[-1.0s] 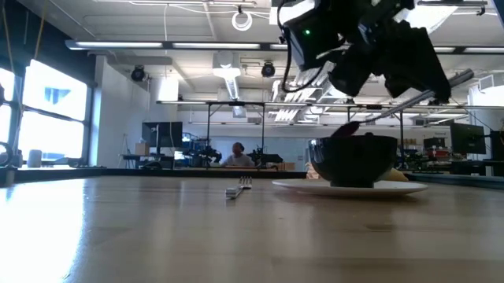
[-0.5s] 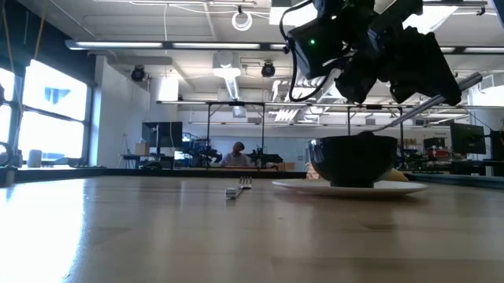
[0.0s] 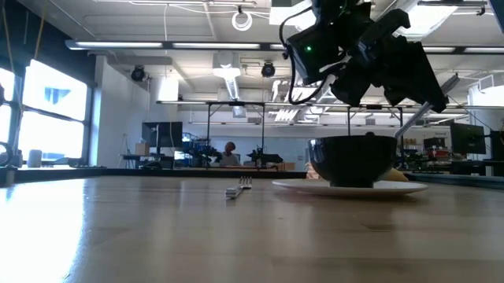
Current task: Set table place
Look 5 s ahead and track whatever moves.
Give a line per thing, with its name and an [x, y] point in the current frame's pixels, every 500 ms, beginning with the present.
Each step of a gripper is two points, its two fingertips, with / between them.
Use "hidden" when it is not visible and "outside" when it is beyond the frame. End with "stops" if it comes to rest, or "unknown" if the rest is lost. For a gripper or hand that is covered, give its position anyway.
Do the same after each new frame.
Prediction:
gray-handled spoon: [409, 123] [410, 123] [410, 123] [410, 123] [410, 123] [403, 127] [395, 132] stops
robot's left gripper: outside outside outside outside outside outside outside [206, 3]/[199, 1] [172, 31]/[170, 30] [156, 33]/[155, 33] [148, 67]/[148, 67]
robot's right gripper: [442, 106]/[443, 110] [377, 96]/[379, 100] [389, 65]/[389, 66] [502, 43]/[502, 43] [502, 91]/[502, 91] [441, 105]/[441, 105] [408, 74]/[408, 74] [388, 7]/[388, 7] [407, 6]/[407, 6] [421, 12]/[421, 12] [428, 36]/[428, 36]

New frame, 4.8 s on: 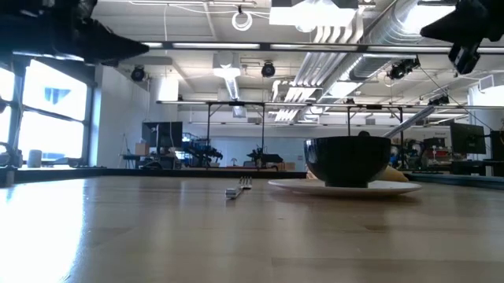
robot's left gripper: [151, 47]/[151, 47] [146, 83]/[146, 83] [147, 84]/[147, 84] stops
robot's right gripper: [423, 31]/[423, 31] [426, 38]/[426, 38] [405, 69]/[405, 69] stops

